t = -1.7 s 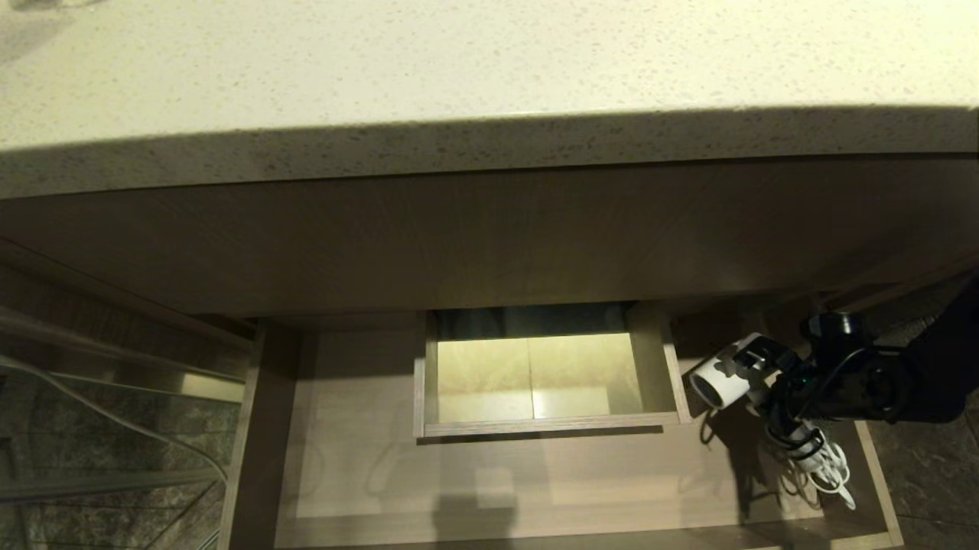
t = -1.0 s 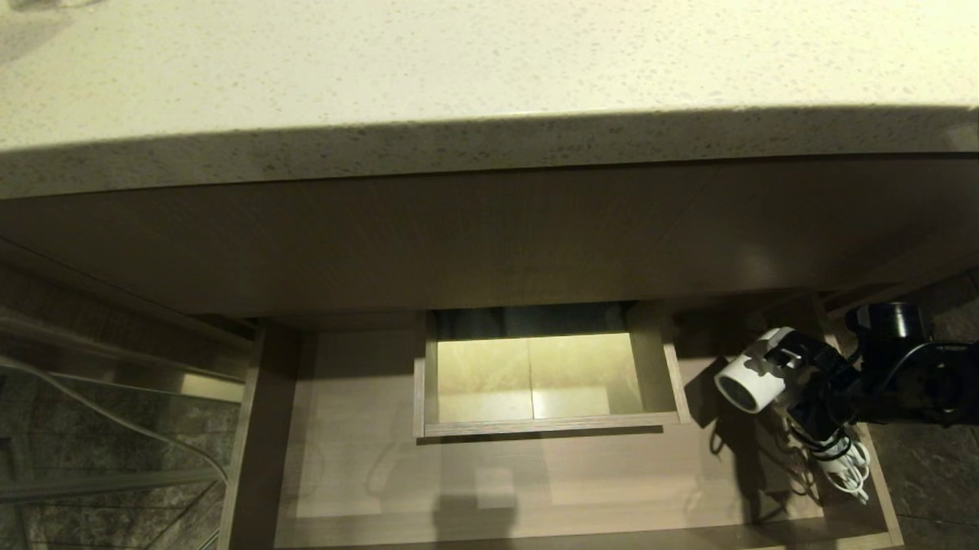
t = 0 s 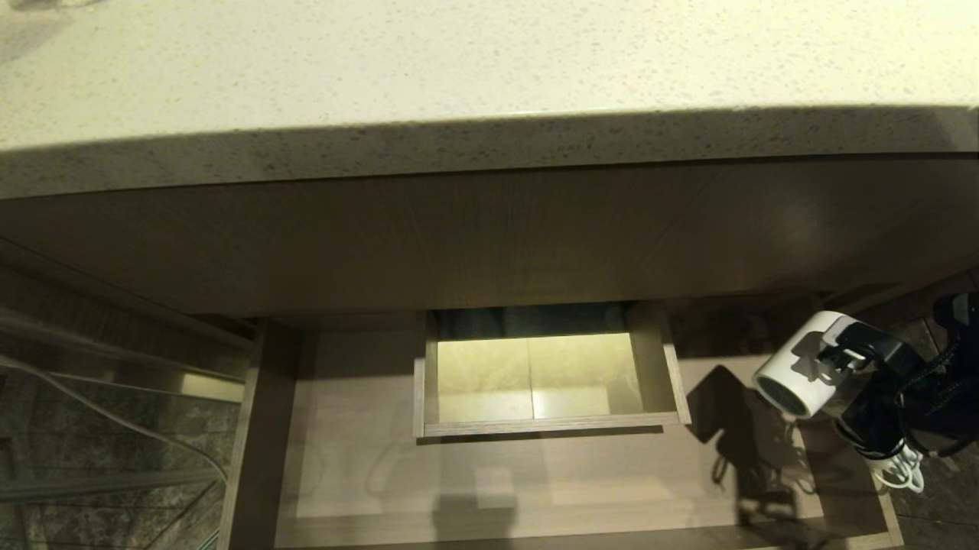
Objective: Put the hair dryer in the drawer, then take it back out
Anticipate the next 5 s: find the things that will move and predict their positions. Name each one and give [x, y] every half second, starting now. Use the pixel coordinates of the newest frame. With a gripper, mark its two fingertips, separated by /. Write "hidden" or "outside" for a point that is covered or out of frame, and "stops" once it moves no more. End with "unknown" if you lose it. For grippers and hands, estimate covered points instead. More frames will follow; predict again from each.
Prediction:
white hair dryer: [825, 388] [887, 430] [947, 448] hidden hidden hidden hidden hidden hidden hidden hidden
robot's right gripper: [826, 393]/[842, 374] [875, 439]/[893, 415] [960, 460]/outside outside/[928, 277] outside outside outside outside outside outside outside

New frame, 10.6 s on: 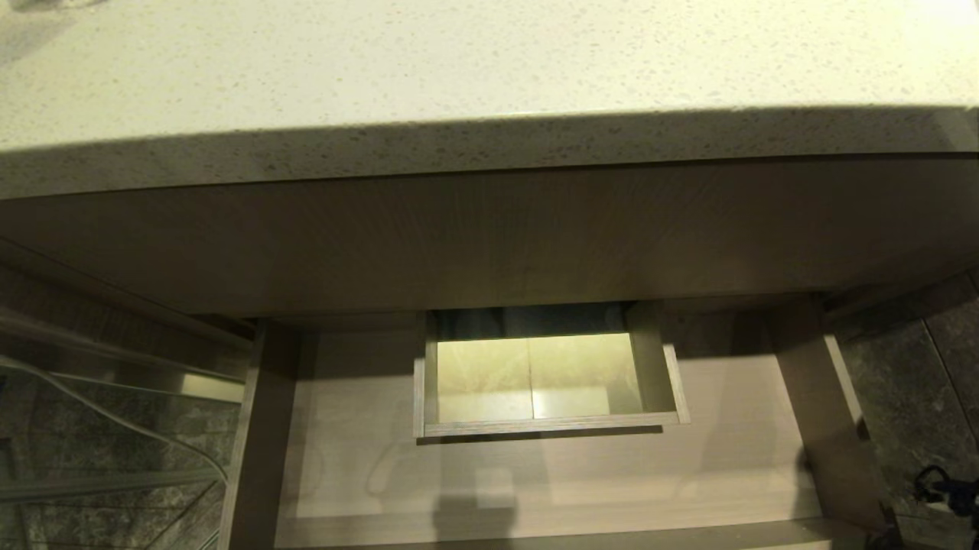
wooden drawer: [551, 437] [550, 433] [548, 416] [545, 390] [543, 367] [540, 345] [539, 335] [537, 331] [536, 327] stops
robot's right gripper: outside outside [954, 526]/[956, 525] [946, 476]/[948, 476] [928, 420]/[930, 419] [917, 387]/[919, 387] [879, 377]/[881, 376] [848, 342]/[850, 341] [847, 322]/[849, 321] [850, 317]/[851, 316] [849, 309]/[851, 308]

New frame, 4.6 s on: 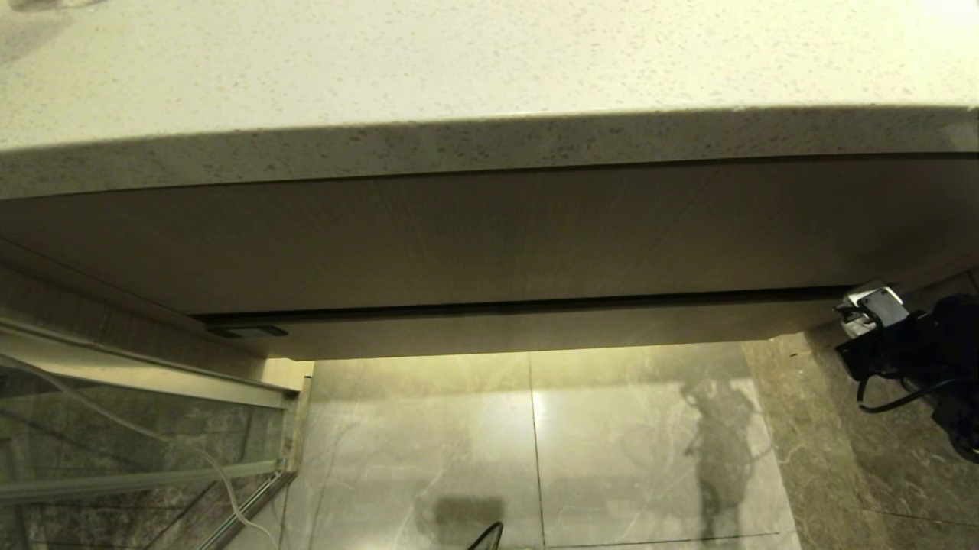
robot's right gripper: [849, 312]/[851, 311] [848, 308]/[850, 307] [843, 297]/[845, 297] [848, 333]/[850, 332] [857, 361]/[859, 360] [956, 421]/[959, 420] outside outside outside outside outside

